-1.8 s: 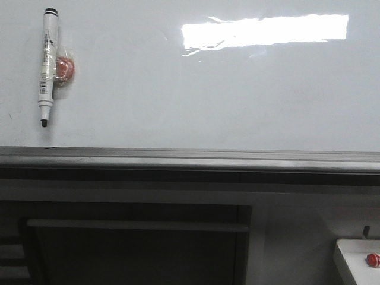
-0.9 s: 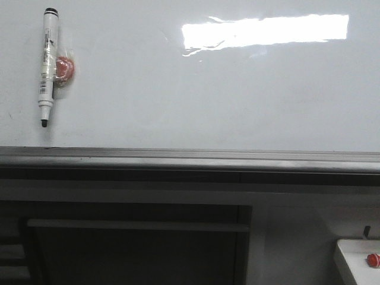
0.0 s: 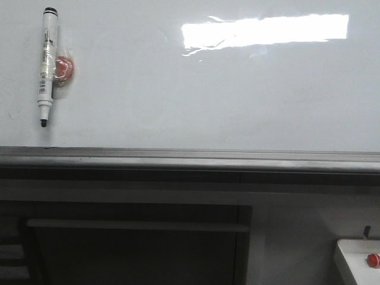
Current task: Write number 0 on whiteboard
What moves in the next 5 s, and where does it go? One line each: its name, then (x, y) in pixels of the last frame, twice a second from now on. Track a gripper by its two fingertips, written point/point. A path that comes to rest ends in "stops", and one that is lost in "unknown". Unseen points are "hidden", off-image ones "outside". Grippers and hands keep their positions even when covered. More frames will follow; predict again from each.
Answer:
white marker with red magnet: (50, 65) (50, 65) (50, 65) (50, 65) (50, 65) (50, 66) (81, 65) (151, 63) (185, 66) (184, 67) (178, 56)
left gripper: outside outside outside outside outside (69, 91)/(38, 74) (79, 106)/(81, 90) (132, 118)/(133, 93) (168, 119)/(154, 88) (168, 119)/(154, 88) (166, 112)/(139, 48)
right gripper: outside outside outside outside outside outside outside outside (199, 39)/(193, 21) (190, 55)/(181, 32) (182, 46)/(173, 20)

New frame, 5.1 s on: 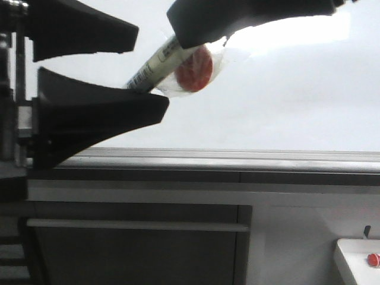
white marker with red magnet: (177, 53) (207, 16) (206, 21) (170, 13) (158, 20) (157, 21) (202, 0) (213, 40) (169, 43) (148, 37) (143, 27)
right gripper: (181, 43)/(172, 17) outside (205, 13)/(201, 2) (168, 5)/(165, 0) (159, 12)/(153, 5) (152, 17)/(143, 9) outside (221, 30)/(211, 17) (175, 31)/(164, 20) outside outside

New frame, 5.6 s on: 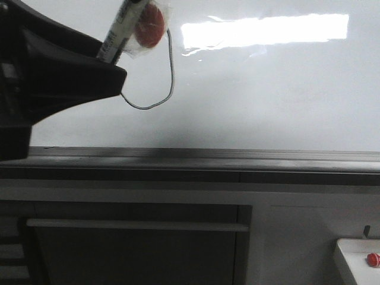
white marker with red magnet: (135, 15) (139, 22) (90, 16) (53, 23) (49, 43) (45, 64) (45, 68) stops
left gripper: (123, 82)/(107, 55) (134, 84)/(115, 61) (99, 66)/(78, 54) (70, 64)/(53, 50) (65, 82)/(56, 55) (60, 99)/(60, 60) (68, 102)/(64, 64) (47, 73)/(26, 29) outside outside outside

